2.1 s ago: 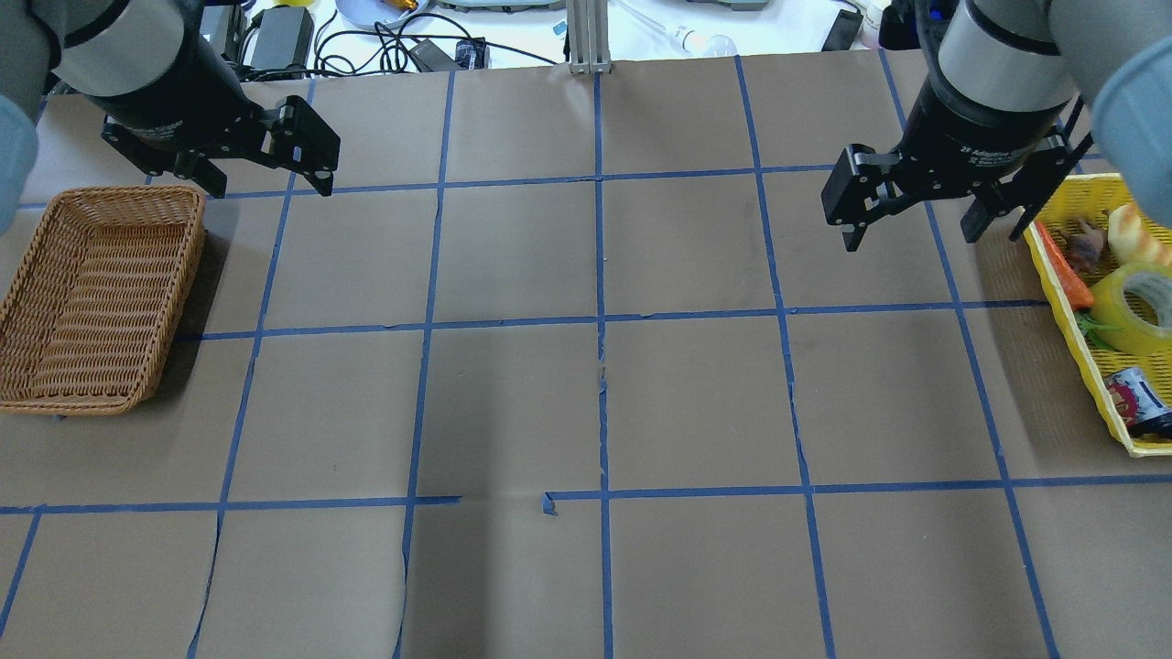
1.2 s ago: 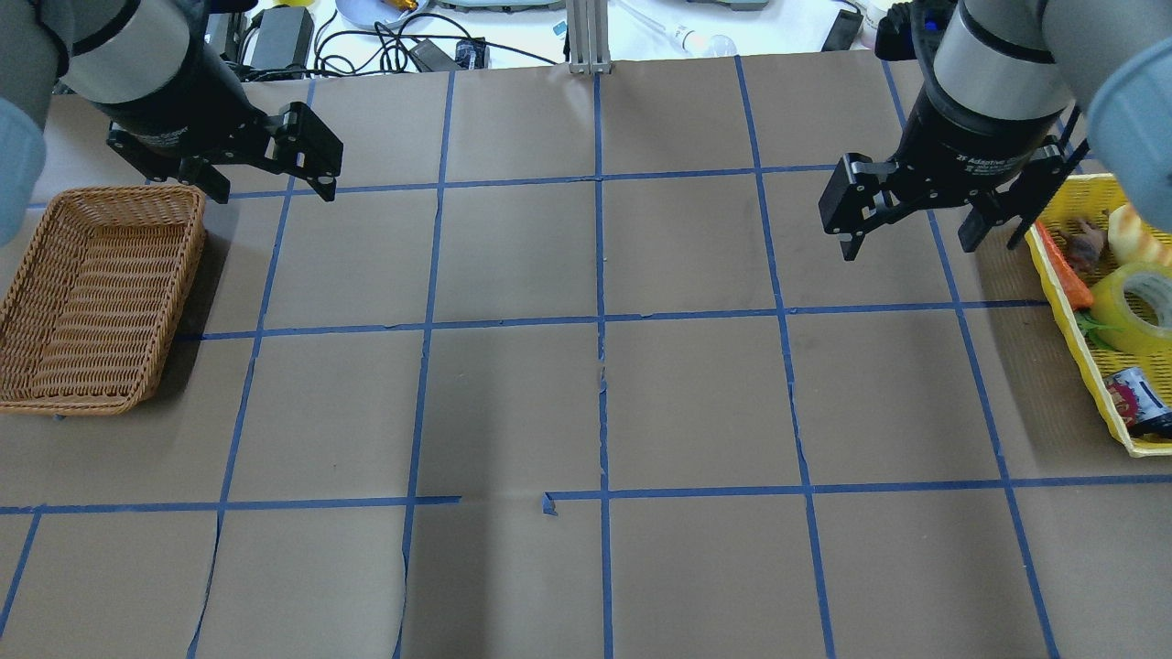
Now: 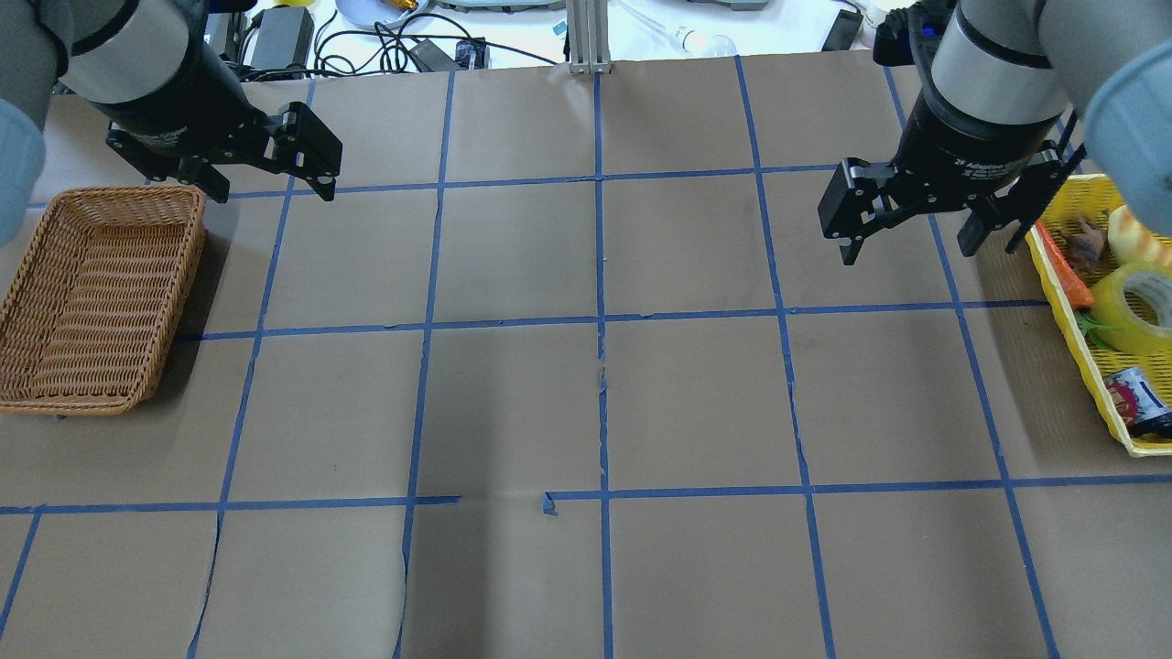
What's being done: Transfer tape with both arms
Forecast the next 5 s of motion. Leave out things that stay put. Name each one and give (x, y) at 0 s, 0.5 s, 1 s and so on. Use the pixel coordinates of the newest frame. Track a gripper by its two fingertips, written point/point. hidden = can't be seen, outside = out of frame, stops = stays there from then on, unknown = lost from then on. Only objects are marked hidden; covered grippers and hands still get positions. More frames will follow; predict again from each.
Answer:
yellow tape roll: (1137, 308) (1137, 308) (1137, 308) (1137, 308) (1137, 308) (1137, 308) (1137, 308) (1137, 308) (1137, 308) (1142, 304) (1109, 290)
robot's right gripper: (850, 256)/(959, 248) (850, 257)/(959, 249) (849, 257)/(958, 250) (849, 257)/(958, 250) (866, 238)/(976, 234) (1051, 189)/(1158, 210) (1135, 221)/outside (1119, 256)/outside (1103, 269)/outside (1111, 280)/(1148, 292) (1144, 270)/(1162, 275)

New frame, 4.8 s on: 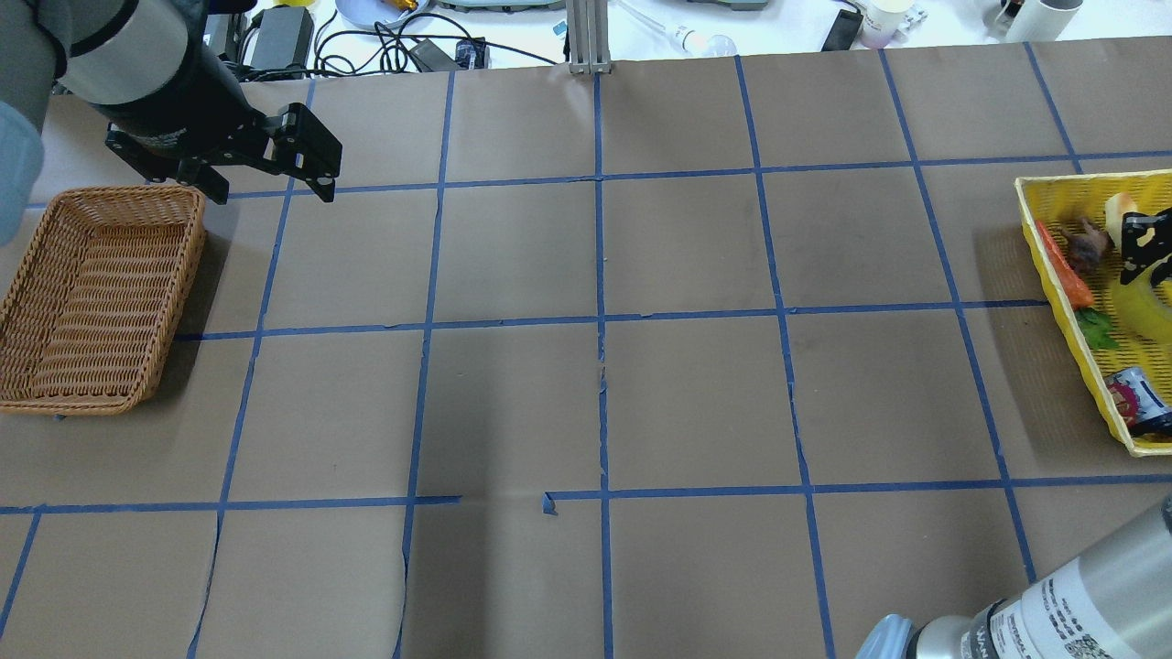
yellow tape roll: (1150, 298) (1024, 273) (898, 248) (742, 243) (623, 272) (595, 297) stops
robot's left gripper: (231, 196)/(327, 192) (231, 196)/(327, 192) (230, 196)/(327, 192) (229, 195)/(325, 192) (228, 195)/(325, 191) (229, 195)/(326, 192) (227, 195)/(324, 191) (248, 192)/(340, 185) (400, 212)/(475, 205) (501, 265)/(568, 260) (521, 285)/(584, 278)
robot's right gripper: (1132, 277)/(1149, 283) (1156, 253)/outside (952, 206)/(970, 214) (700, 212)/(713, 222) (592, 243)/(601, 253) (571, 267)/(581, 277) (572, 210)/(616, 250) (734, 154)/(814, 185) (849, 171)/(959, 168) (840, 209)/(946, 200) (806, 214)/(904, 208)

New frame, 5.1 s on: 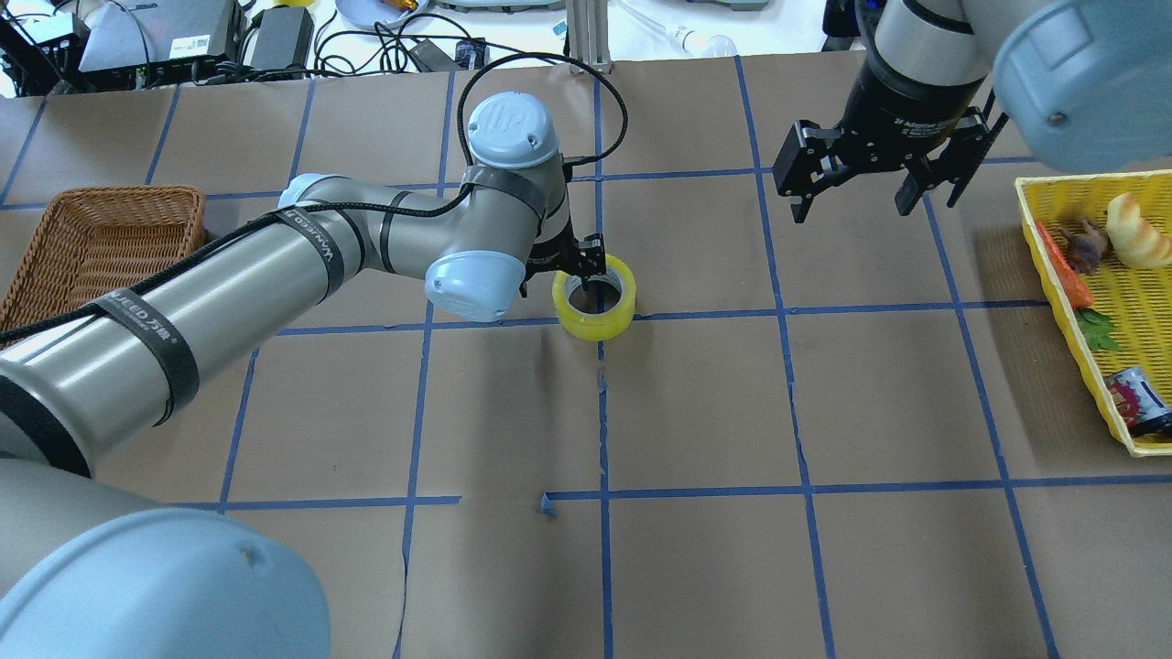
yellow tape roll: (595, 297) (592, 293) (439, 274) (269, 252) (139, 249) (91, 267) (103, 278) (115, 289) stops
robot's left gripper: (523, 288)/(584, 280) (547, 294)/(566, 291) (471, 238)/(487, 238) (248, 209)/(264, 210) (79, 243)/(94, 244) (53, 265)/(66, 267) (75, 281)/(87, 283) (62, 228)/(102, 238) (124, 175)/(189, 192) (255, 172)/(339, 178) (242, 188)/(341, 179)
robot's right gripper: (801, 214)/(898, 208) (799, 212)/(895, 205) (802, 213)/(898, 206) (805, 217)/(902, 209) (807, 228)/(904, 220) (808, 231)/(905, 223) (808, 236)/(905, 228) (814, 243)/(912, 234) (818, 244)/(916, 234) (819, 238)/(917, 229) (815, 228)/(913, 219)

